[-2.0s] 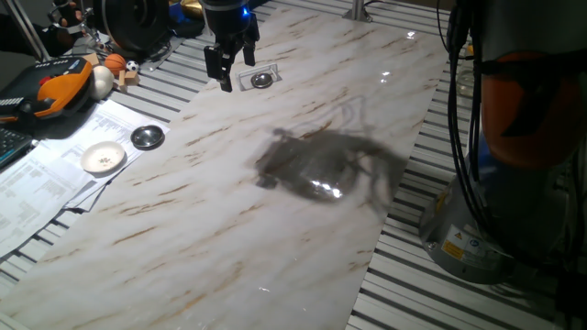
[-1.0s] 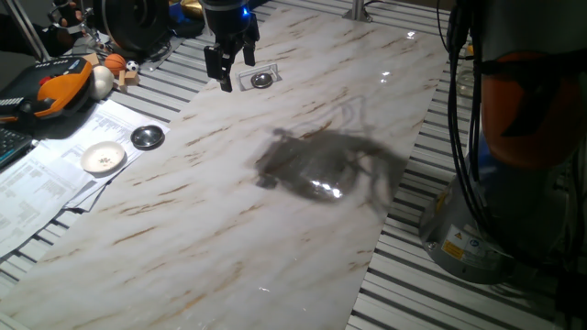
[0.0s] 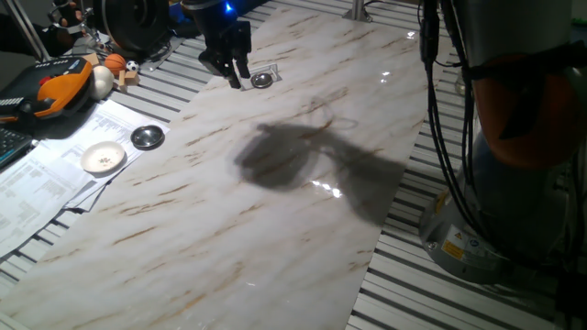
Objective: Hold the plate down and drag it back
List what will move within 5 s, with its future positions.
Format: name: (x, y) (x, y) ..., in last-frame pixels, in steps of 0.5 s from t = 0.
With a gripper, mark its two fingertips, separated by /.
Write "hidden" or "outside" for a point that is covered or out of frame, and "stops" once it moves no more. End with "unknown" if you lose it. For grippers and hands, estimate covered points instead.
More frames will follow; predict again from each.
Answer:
gripper: (236, 85)/(245, 76) (241, 81)/(241, 81) (241, 82)/(241, 82) (241, 82)/(241, 82) (241, 82)/(241, 82) (241, 81)/(241, 81) (239, 76)/(239, 76) (245, 71)/(245, 71) stops

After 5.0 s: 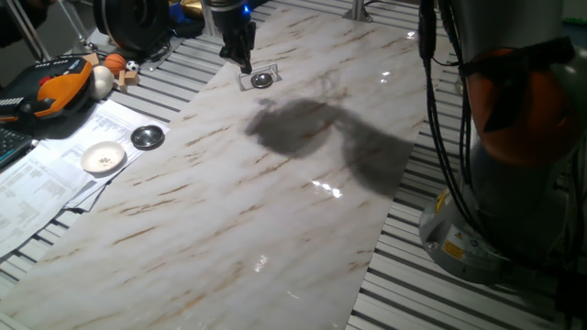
gripper: (246, 71)/(246, 71) (248, 73)/(248, 73) (255, 75)/(255, 75) (256, 79)/(256, 79) (258, 83)/(258, 83) (258, 82)/(258, 82) (258, 81)/(258, 81) (258, 81)/(258, 81) (259, 81)/(259, 81) stops

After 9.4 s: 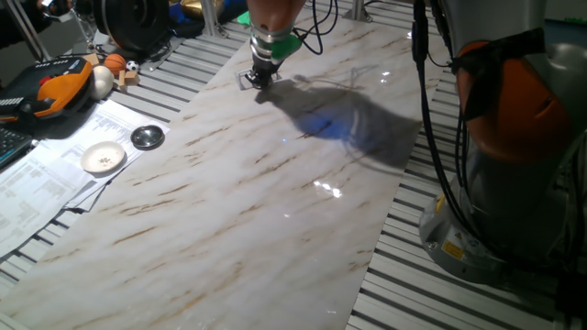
small round metal plate: (262, 82) (263, 83) (264, 84) (264, 86) (264, 87) (264, 89) (263, 91) stops
gripper: (262, 84)/(262, 84) (262, 86)/(262, 86) (262, 88)/(262, 88) (261, 88)/(261, 88) (261, 90)/(261, 90) (259, 92)/(259, 92) stops

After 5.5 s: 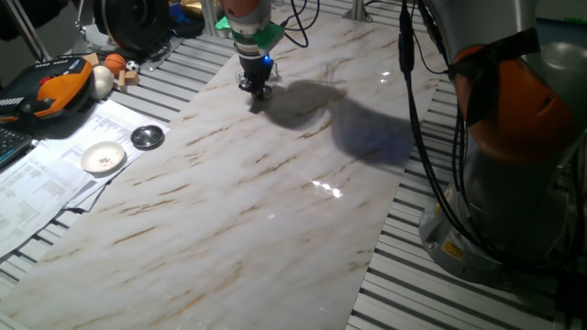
small round metal plate: (261, 93) (260, 93) (258, 95) (257, 97) (256, 103) (255, 105) (254, 107) (252, 109) (251, 111) (250, 114) (250, 118)
gripper: (258, 96)/(258, 96) (257, 97)/(257, 97) (255, 99)/(255, 99) (254, 104)/(254, 104) (251, 107)/(251, 107) (250, 109)/(250, 109) (249, 112)/(249, 112) (249, 115)/(249, 115) (247, 120)/(247, 120) (246, 124)/(246, 124) (246, 127)/(246, 127)

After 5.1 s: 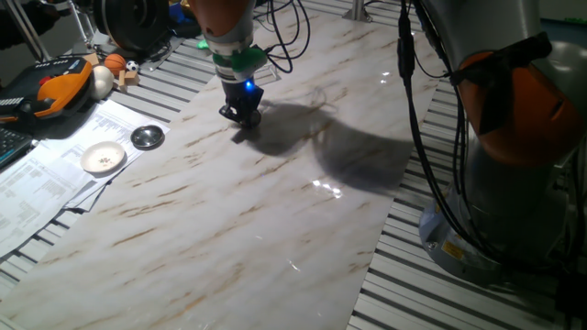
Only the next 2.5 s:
gripper: (246, 127)/(246, 127) (245, 131)/(245, 131) (242, 128)/(242, 128) (235, 121)/(235, 121) (231, 104)/(231, 104) (236, 88)/(236, 88)

